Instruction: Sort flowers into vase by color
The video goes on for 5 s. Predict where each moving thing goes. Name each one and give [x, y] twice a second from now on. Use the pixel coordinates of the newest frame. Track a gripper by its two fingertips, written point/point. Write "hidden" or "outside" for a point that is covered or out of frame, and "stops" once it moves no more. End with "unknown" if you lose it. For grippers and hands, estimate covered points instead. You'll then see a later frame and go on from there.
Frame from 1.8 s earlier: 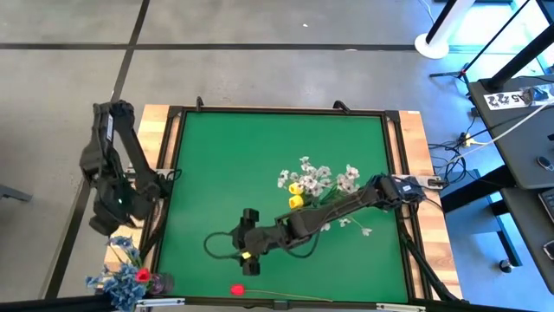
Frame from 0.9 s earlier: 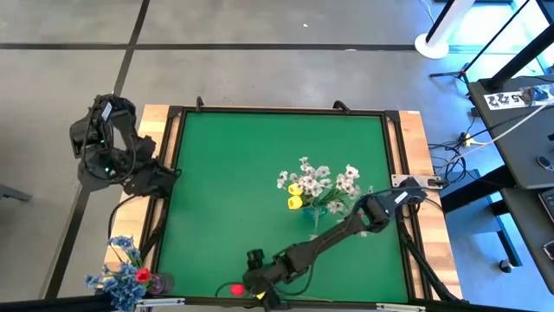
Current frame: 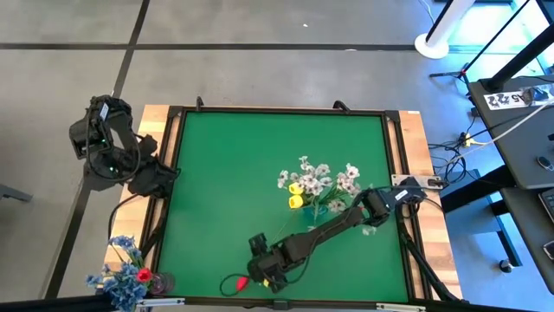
red tulip with long stem: [256, 265] [249, 252] [207, 199] [189, 180] [183, 173] [179, 168] [178, 193] [159, 225] [127, 245] [121, 243] [105, 226]
robot's left gripper: [176, 175]/[176, 178] [167, 189]/[165, 193] [169, 188]/[165, 194] [186, 181]/[180, 192] [202, 174]/[199, 182] [189, 171]/[189, 171] [175, 200]/[175, 201] [158, 239]/[158, 239] [118, 259]/[118, 259] [114, 249]/[114, 249] [98, 231]/[97, 231]
robot's right gripper: [261, 274]/[254, 256] [242, 262]/[242, 261] [201, 217]/[201, 216] [193, 185]/[193, 185] [194, 183]/[194, 182] [193, 219]/[195, 202] [203, 278]/[202, 253] [201, 271]/[206, 248] [203, 255]/[212, 234] [203, 249]/[214, 229] [203, 248]/[214, 229]

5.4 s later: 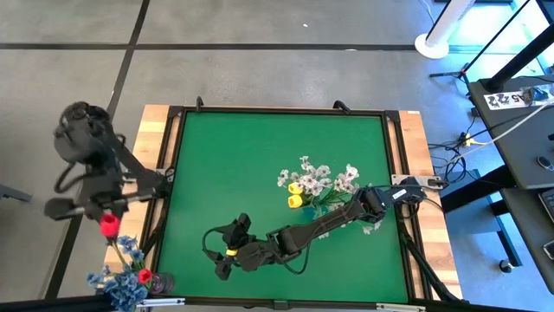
red tulip with long stem: [115, 238] [121, 259] [128, 263] [135, 254] [131, 262] [122, 265] [112, 265] [111, 263] [118, 258] [118, 259] [121, 265]
robot's left gripper: [109, 243]/[109, 243] [121, 267]/[121, 268] [127, 268]/[127, 268] [142, 255]/[142, 256] [137, 265]/[137, 265] [128, 262]/[127, 262] [117, 275]/[115, 275] [118, 279]/[117, 280] [126, 264]/[116, 268] [124, 263]/[123, 263] [129, 271]/[123, 273]

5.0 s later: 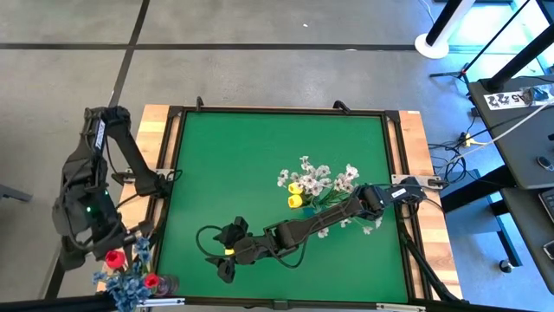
red tulip with long stem: [121, 265] [115, 276] [119, 275] [123, 275] [132, 272] [136, 254] [138, 261] [135, 266] [134, 270] [139, 267] [141, 259]
robot's left gripper: [129, 271]/[123, 273] [127, 279]/[127, 280] [130, 282]/[130, 282] [139, 277]/[139, 277] [144, 273]/[143, 273] [152, 255]/[150, 256] [150, 260]/[149, 261] [142, 260]/[133, 266] [136, 268]/[127, 274] [138, 276]/[138, 276] [141, 263]/[140, 263]

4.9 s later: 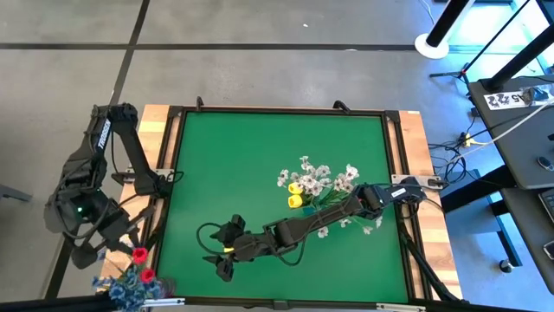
red tulip with long stem: [141, 260] [139, 255] [132, 266] stops
robot's left gripper: [144, 260]/[144, 261] [145, 259]/[138, 265] [140, 244]/[128, 252] [153, 217]/[146, 222] [185, 203]/[185, 203] [216, 186]/[216, 186] [211, 166]/[211, 166] [209, 160]/[209, 160] [210, 164]/[209, 164] [196, 165]/[195, 165] [193, 169]/[193, 169]
robot's right gripper: [204, 258]/[212, 238] [189, 260]/[194, 239] [189, 264]/[192, 240] [204, 251]/[206, 223] [240, 218]/[239, 216] [254, 215]/[254, 215] [257, 217]/[256, 216] [257, 200]/[256, 200] [245, 195]/[245, 195] [267, 168]/[267, 168] [280, 137]/[280, 137]

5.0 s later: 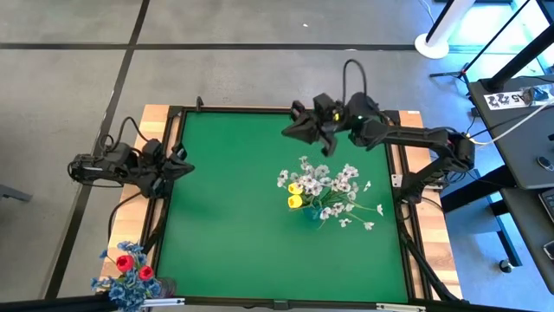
robot's left gripper: [193, 169]/[193, 170] [196, 168]/[196, 169] [196, 171]/[196, 171] [195, 174]/[195, 175] [195, 174]/[195, 175] [197, 174]/[196, 174] [200, 178]/[200, 178] [215, 186]/[215, 186] [218, 183]/[218, 183] stops
robot's right gripper: [282, 135]/[281, 134] [290, 112]/[290, 112] [310, 91]/[310, 91] [330, 79]/[330, 79] [352, 130]/[352, 130] [385, 159]/[385, 159] [368, 178]/[368, 178] [356, 173]/[356, 173] [348, 183]/[348, 182] stops

